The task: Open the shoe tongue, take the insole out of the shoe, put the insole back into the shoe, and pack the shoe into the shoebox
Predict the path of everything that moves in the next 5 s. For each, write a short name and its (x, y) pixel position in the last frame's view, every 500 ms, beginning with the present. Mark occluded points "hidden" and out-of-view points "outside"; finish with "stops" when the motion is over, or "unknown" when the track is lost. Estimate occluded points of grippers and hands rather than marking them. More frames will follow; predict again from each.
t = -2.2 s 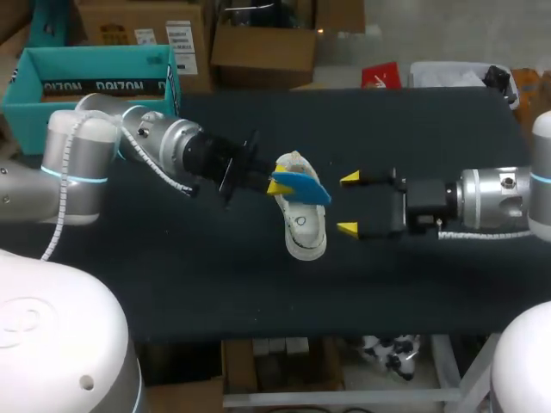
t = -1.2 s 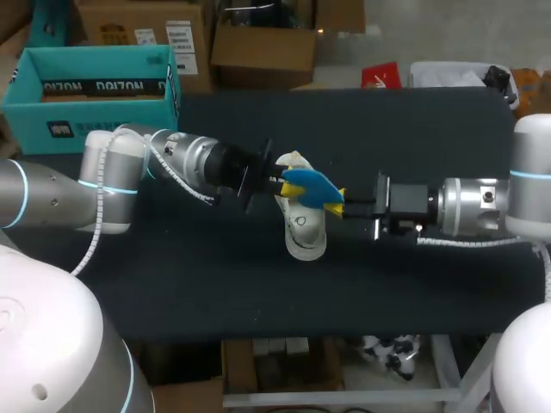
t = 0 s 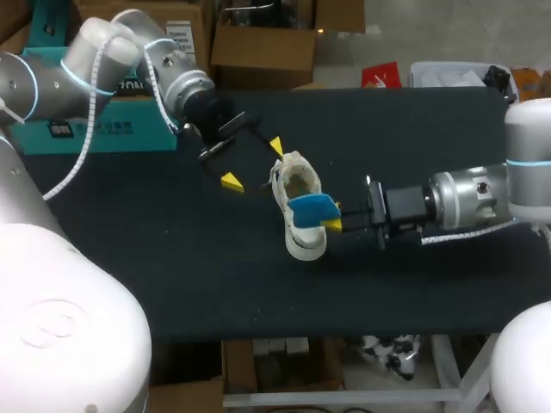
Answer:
blue and white insole: (313, 211) (313, 214) (310, 222) (308, 225) (308, 225) (308, 224) (304, 220) (300, 217) (301, 218) (302, 216) (304, 215)
robot's left gripper: (259, 166) (262, 160) (260, 159) (259, 161) (259, 161) (263, 158) (260, 180) (266, 203) (273, 208) (287, 213) (291, 217)
robot's right gripper: (327, 222) (328, 223) (323, 234) (319, 234) (319, 234) (319, 234) (311, 233) (312, 226) (312, 228) (314, 226) (316, 224)

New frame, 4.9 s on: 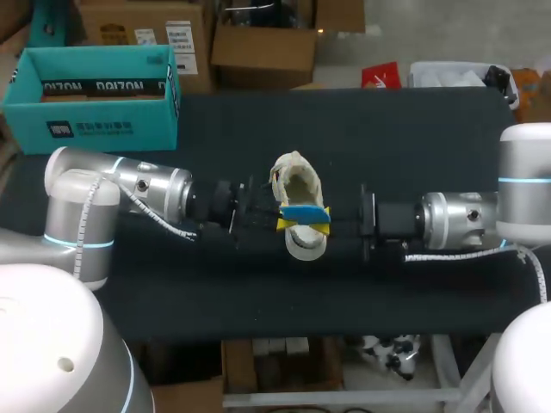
robot's left gripper: (291, 217) (287, 206) (290, 202) (293, 200) (293, 198) (293, 202) (291, 200) (295, 199) (296, 199) (298, 203) (299, 208)

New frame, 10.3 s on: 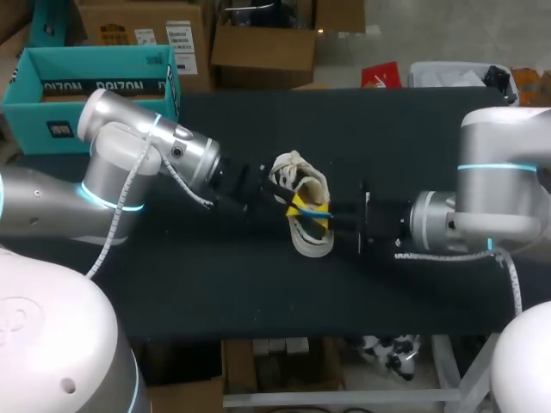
robot's left gripper: (299, 206) (297, 206) (299, 207) (299, 209) (295, 205) (277, 189) (258, 183) (240, 179) (222, 180) (230, 190) (231, 185)
robot's right gripper: (321, 217) (315, 214) (318, 221) (319, 221) (318, 220) (319, 231) (314, 228) (307, 227) (303, 233) (314, 226) (331, 217)

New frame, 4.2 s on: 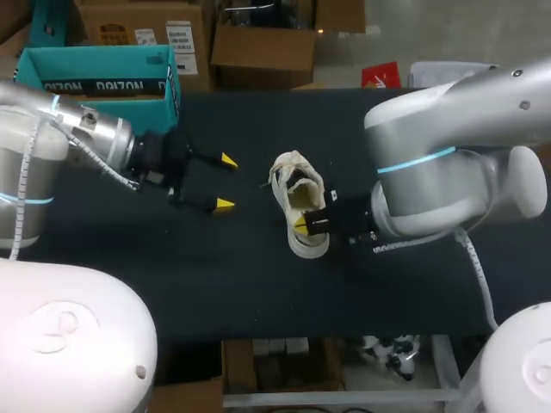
white canvas sneaker: (301, 204) (301, 204) (301, 204) (301, 204) (301, 204) (301, 204) (301, 204) (301, 204) (291, 198) (279, 190) (268, 169)
blue and white insole: (302, 208) (302, 208) (302, 208) (302, 208) (302, 208) (302, 208) (302, 208) (302, 208) (291, 202) (278, 195) (265, 175)
robot's left gripper: (227, 182) (229, 188) (241, 184) (247, 197) (254, 203) (268, 209) (274, 201) (281, 196) (282, 189) (268, 183) (253, 154)
robot's right gripper: (303, 227) (319, 220) (338, 218) (360, 207) (377, 204) (389, 200) (406, 199) (408, 206) (413, 210) (417, 205) (426, 205)

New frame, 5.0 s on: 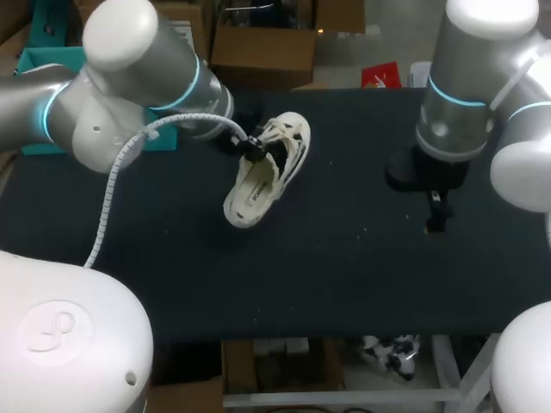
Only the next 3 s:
white canvas sneaker: (268, 169) (196, 92) (131, 34) (96, 54) (87, 83) (89, 101) (90, 104)
blue and white insole: (265, 175) (192, 97) (127, 39) (92, 60) (85, 89) (87, 107) (88, 110)
robot's left gripper: (253, 154) (194, 57) (99, 1) (72, 26) (69, 65) (84, 86) (85, 74)

